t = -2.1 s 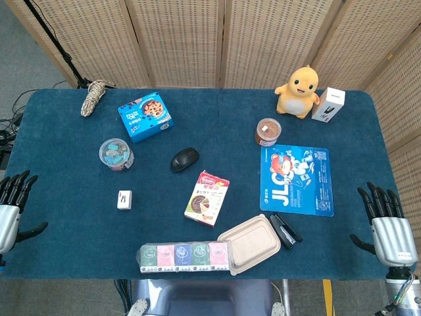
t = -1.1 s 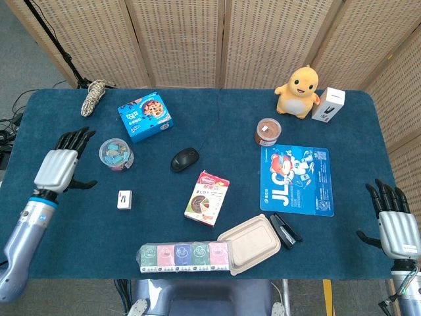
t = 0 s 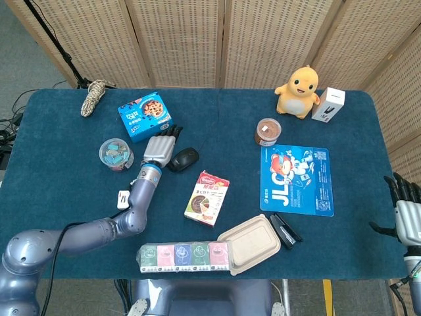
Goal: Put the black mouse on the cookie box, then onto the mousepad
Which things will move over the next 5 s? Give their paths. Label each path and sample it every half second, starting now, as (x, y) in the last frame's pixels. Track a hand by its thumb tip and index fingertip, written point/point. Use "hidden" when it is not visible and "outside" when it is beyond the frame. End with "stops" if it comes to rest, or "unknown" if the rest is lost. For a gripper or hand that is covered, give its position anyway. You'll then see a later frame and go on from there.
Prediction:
black computer mouse: (185, 159) (185, 159) (185, 160) (185, 161) (190, 158) (207, 171) (217, 183) (222, 192) stops
left robot hand: (177, 170)/(182, 127) (186, 174)/(190, 135) (188, 174)/(190, 143) (189, 173)/(189, 144) (191, 171)/(192, 140) (208, 183)/(209, 150) (217, 195)/(220, 162) (222, 205)/(226, 172) (211, 203)/(217, 156) (167, 184)/(168, 134) (104, 178)/(94, 127)
right robot hand: (369, 223)/(384, 176) (371, 223)/(387, 176) (373, 223)/(389, 176) (372, 223)/(389, 177) (371, 223)/(387, 177) (370, 223)/(386, 177) (371, 224)/(387, 177) (371, 224)/(387, 178) (369, 224)/(385, 178) (363, 217)/(375, 170) (335, 197)/(342, 150)

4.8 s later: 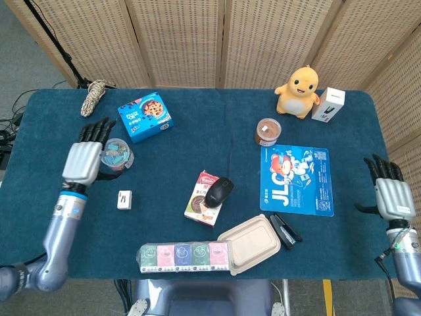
left robot hand: (122, 173)/(116, 121) (78, 185)/(62, 135) (47, 193)/(26, 143) (42, 193)/(19, 142) (40, 192)/(17, 142) (39, 192)/(15, 142) (40, 193)/(17, 143) (41, 195)/(18, 144) (39, 194)/(16, 142) (39, 194)/(16, 142) (42, 195)/(20, 145)
right robot hand: (355, 205)/(364, 158) (305, 185)/(309, 138) (252, 176)/(253, 130) (215, 181)/(216, 136) (199, 186)/(200, 142) (198, 194)/(200, 151) (207, 207)/(210, 164) (214, 202)/(218, 155) (198, 192)/(212, 151) (204, 196)/(219, 155) (212, 201)/(228, 161)

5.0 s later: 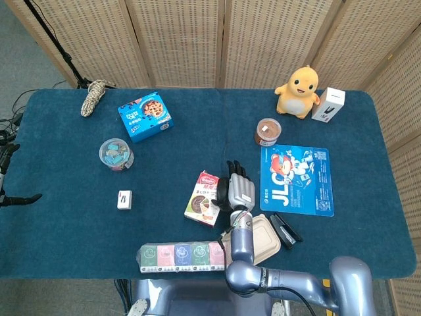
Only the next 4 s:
black computer mouse: (226, 193) (229, 193) (233, 187) (265, 175) (295, 172) (298, 176) (294, 178) stops
left robot hand: (42, 195)/(20, 145) (43, 195)/(20, 145) (43, 195)/(21, 145) (44, 196)/(22, 146) (46, 196)/(24, 147) (46, 196)/(25, 146) (46, 196)/(25, 147) (46, 198)/(25, 149) (42, 214)/(21, 165)
right robot hand: (212, 201)/(228, 161) (214, 199)/(230, 161) (218, 194)/(229, 165) (250, 183)/(259, 157) (281, 181)/(289, 157) (286, 186)/(289, 158) (285, 189)/(287, 153) (290, 188)/(290, 142) (321, 200)/(321, 154)

